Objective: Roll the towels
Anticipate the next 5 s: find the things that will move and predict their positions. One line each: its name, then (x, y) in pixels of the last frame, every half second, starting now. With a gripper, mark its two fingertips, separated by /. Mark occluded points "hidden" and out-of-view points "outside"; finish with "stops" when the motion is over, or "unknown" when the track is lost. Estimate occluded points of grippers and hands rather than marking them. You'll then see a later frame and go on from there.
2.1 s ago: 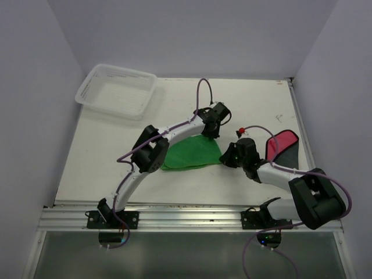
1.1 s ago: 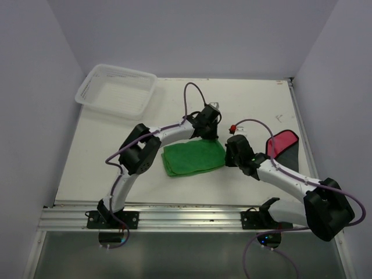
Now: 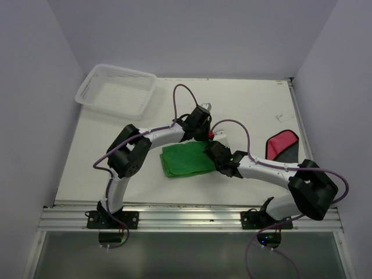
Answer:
green towel: (188, 159) (183, 161) (180, 161) (180, 160) (180, 161) (180, 161) (180, 162) stops
robot's left gripper: (210, 138)/(211, 138) (205, 141)/(205, 141) (199, 139)/(200, 139) (198, 140)/(198, 140) (197, 140)/(197, 140) (196, 140)/(196, 140) (190, 134)/(195, 133) (199, 124)/(205, 124) (200, 139)/(207, 139) (197, 141)/(204, 141) (198, 140)/(204, 141)
robot's right gripper: (223, 162)/(223, 161) (217, 163)/(218, 163) (211, 165)/(215, 163) (215, 152)/(221, 153) (208, 160)/(214, 162) (210, 161)/(210, 161) (209, 163)/(209, 163) stops

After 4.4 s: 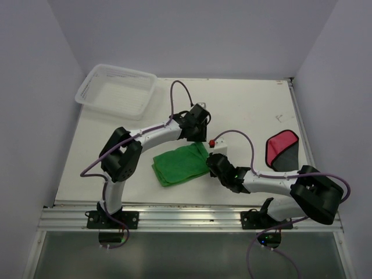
green towel: (181, 164) (180, 165) (179, 165) (174, 165) (171, 165) stops
robot's left gripper: (198, 140)/(205, 140) (197, 141)/(205, 141) (199, 141)/(201, 141) (187, 125)/(191, 124) (183, 127)/(187, 126) (182, 135)/(186, 135) (191, 147)/(193, 147) (190, 153)/(191, 153) stops
robot's right gripper: (212, 164)/(212, 164) (212, 164)/(212, 164) (210, 165)/(210, 165) (204, 164)/(204, 164) (196, 167)/(196, 167) (193, 167)/(193, 167) (193, 167)/(193, 167) (193, 167)/(193, 167) (196, 170)/(202, 164) (200, 158)/(209, 156) (198, 158)/(205, 160)

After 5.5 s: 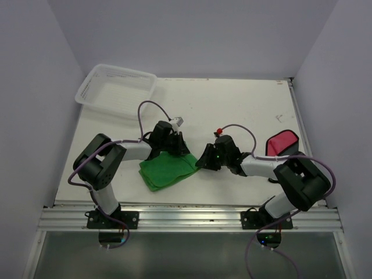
robot's left gripper: (189, 152)/(189, 152) (188, 151)/(188, 151) (191, 142)/(191, 142) (191, 140)/(191, 140) (191, 142)/(191, 142) (190, 154)/(190, 154) (186, 160)/(186, 160) stops
robot's right gripper: (196, 164)/(200, 166) (196, 165)/(197, 166) (200, 167)/(200, 167) (198, 165)/(199, 164) (195, 167)/(196, 167) (192, 170)/(192, 169) (190, 171)/(191, 170) (188, 170)/(194, 166) (193, 164)/(203, 162) (186, 170)/(197, 169) (183, 171)/(191, 169)

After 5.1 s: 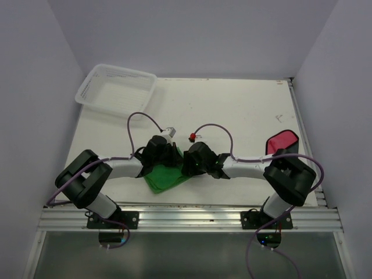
green towel: (167, 171) (170, 171) (174, 170) (175, 170) (175, 170) (176, 170) (176, 170) (176, 170) (175, 170) stops
robot's left gripper: (184, 161)/(184, 161) (184, 160)/(184, 160) (186, 147)/(186, 147) (187, 146)/(187, 146) (188, 151)/(188, 151) (185, 158)/(185, 158) (185, 157)/(185, 157) (186, 157)/(186, 157) (185, 157)/(185, 157) (184, 157)/(184, 157) (177, 144)/(179, 144)
robot's right gripper: (183, 171)/(190, 170) (188, 171)/(191, 170) (195, 168)/(198, 167) (193, 167)/(196, 165) (191, 169)/(193, 167) (191, 170)/(193, 168) (194, 174)/(202, 168) (196, 167)/(207, 164) (193, 166)/(202, 166) (192, 170)/(193, 170) (192, 170)/(192, 170)

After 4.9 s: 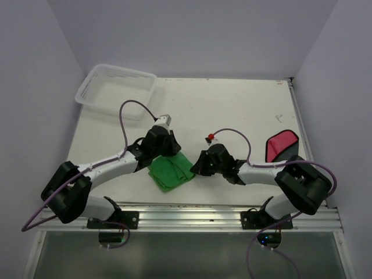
green towel: (171, 171) (176, 166) (180, 165) (184, 167) (184, 168) (183, 169) (181, 170) (180, 171) (179, 172) stops
robot's left gripper: (178, 148)/(180, 148) (165, 163)/(166, 163) (174, 177)/(175, 178) (183, 180)/(184, 180) (186, 181)/(186, 181) (186, 181)/(186, 181) (170, 177)/(171, 177) (169, 158)/(170, 158) (173, 151)/(174, 151) (178, 155)/(179, 155) (179, 157)/(179, 157)
robot's right gripper: (192, 170)/(192, 170) (194, 164)/(194, 164) (196, 164)/(196, 164) (198, 160)/(198, 160) (197, 165)/(197, 165) (196, 168)/(196, 168) (195, 170)/(195, 170) (194, 171)/(194, 171) (193, 172)/(193, 172) stops

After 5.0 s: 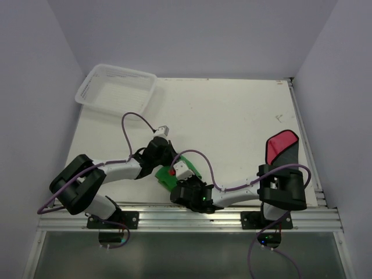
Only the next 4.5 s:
robot's left gripper: (179, 157)/(179, 157) (178, 157)/(179, 157) (177, 158)/(177, 158) (177, 159)/(177, 159) (179, 157)/(179, 157) (180, 154)/(180, 154) (178, 148)/(178, 148) (181, 165)/(181, 165) (177, 171)/(178, 171) (177, 172)/(177, 172)
robot's right gripper: (192, 173)/(192, 173) (192, 167)/(199, 164) (191, 166)/(199, 165) (188, 173)/(190, 173) (194, 172)/(195, 172) (196, 171)/(196, 171) (188, 176)/(189, 175) (182, 181)/(182, 181) (180, 184)/(182, 181) (180, 187)/(187, 180)

